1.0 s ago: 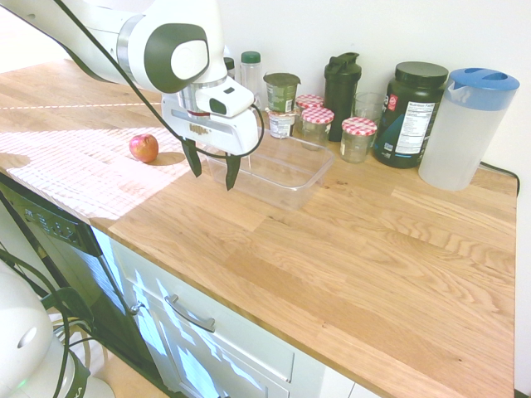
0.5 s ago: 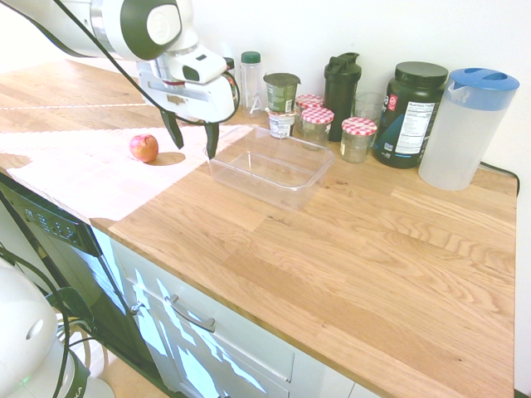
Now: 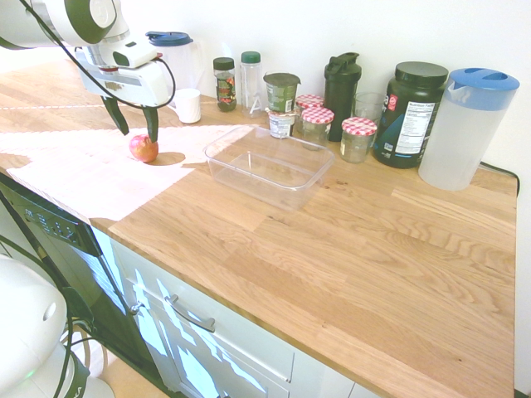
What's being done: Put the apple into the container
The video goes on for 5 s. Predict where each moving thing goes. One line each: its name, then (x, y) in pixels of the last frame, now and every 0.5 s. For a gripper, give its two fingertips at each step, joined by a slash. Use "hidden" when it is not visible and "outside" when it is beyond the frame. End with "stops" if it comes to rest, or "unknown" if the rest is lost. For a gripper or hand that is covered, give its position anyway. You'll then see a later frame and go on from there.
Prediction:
red apple: (144, 148) (144, 148) (144, 148) (144, 148) (144, 143) (167, 120) (222, 96) (249, 126) (249, 146) (253, 158) (251, 161)
gripper: (158, 139)/(131, 132) (149, 139)/(124, 134) (158, 150)/(135, 145) (160, 150)/(137, 145) (157, 149)/(140, 146) (166, 118)/(149, 114) (241, 92)/(221, 86) (267, 135)/(247, 126) (265, 154)/(245, 143) (268, 164)/(248, 154) (266, 165)/(246, 156)

